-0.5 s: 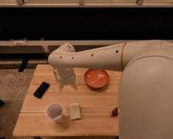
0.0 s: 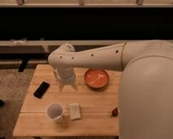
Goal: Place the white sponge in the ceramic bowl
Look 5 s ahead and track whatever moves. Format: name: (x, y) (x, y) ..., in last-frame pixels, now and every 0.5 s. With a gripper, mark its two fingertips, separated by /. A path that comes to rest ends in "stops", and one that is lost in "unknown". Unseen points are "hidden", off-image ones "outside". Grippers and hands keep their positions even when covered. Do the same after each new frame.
robot's right gripper: (60, 92)/(77, 90) (60, 92)/(77, 90) (60, 92)/(77, 90) (60, 92)/(77, 90) (60, 92)/(77, 90) (62, 94)/(78, 91) (68, 102)/(84, 99) (67, 108)/(83, 104) (68, 110)/(83, 107) (68, 111)/(82, 109) (75, 108)/(78, 108)

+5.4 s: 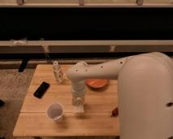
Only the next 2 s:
white sponge: (79, 105) (84, 88) (90, 74) (93, 70) (95, 67)
robot's right gripper: (78, 104)/(79, 104) (82, 85)/(83, 85) (86, 74)/(92, 73) (86, 69)/(101, 68) (85, 67)/(101, 66)

